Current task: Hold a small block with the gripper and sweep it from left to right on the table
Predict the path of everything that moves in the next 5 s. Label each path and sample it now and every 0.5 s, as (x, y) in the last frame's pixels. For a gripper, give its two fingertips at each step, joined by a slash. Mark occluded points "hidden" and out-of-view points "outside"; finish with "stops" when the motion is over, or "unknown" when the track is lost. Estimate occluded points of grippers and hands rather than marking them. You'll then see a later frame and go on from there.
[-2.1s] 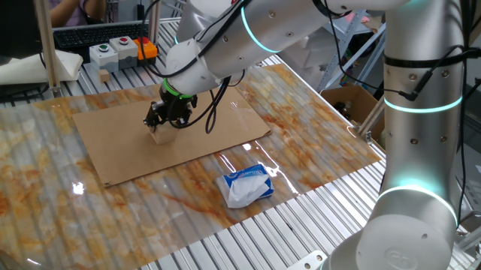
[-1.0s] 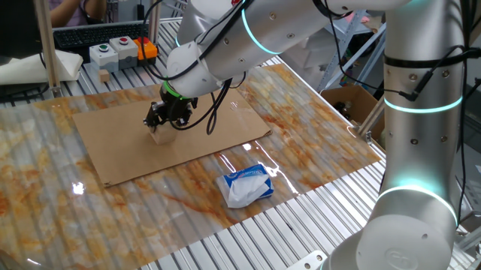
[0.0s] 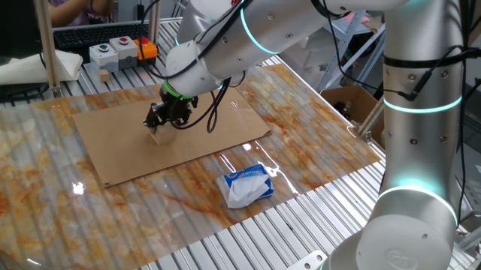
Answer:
small wooden block: (162, 130) (162, 130) (162, 130) (162, 130) (159, 131) (151, 134) (141, 139) (133, 144) (127, 147) (120, 152) (115, 155)
gripper: (153, 132)/(173, 130) (154, 133)/(173, 130) (153, 134)/(171, 130) (153, 135)/(171, 130) (150, 136)/(167, 131) (141, 139)/(159, 134) (133, 143)/(151, 138) (125, 148)/(144, 143) (118, 153)/(138, 148) (110, 157)/(131, 152) (105, 159)/(127, 155)

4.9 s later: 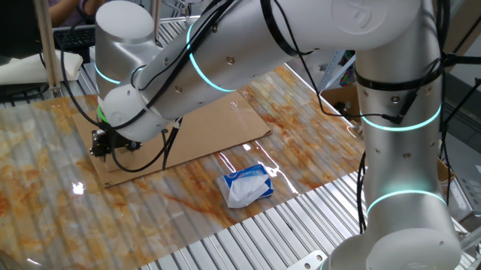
gripper: (105, 159)/(127, 154) (104, 158)/(126, 156) (101, 157)/(131, 153) (98, 149)/(136, 148) (100, 135)/(130, 136) (99, 127)/(130, 126) (97, 122)/(128, 121) stops

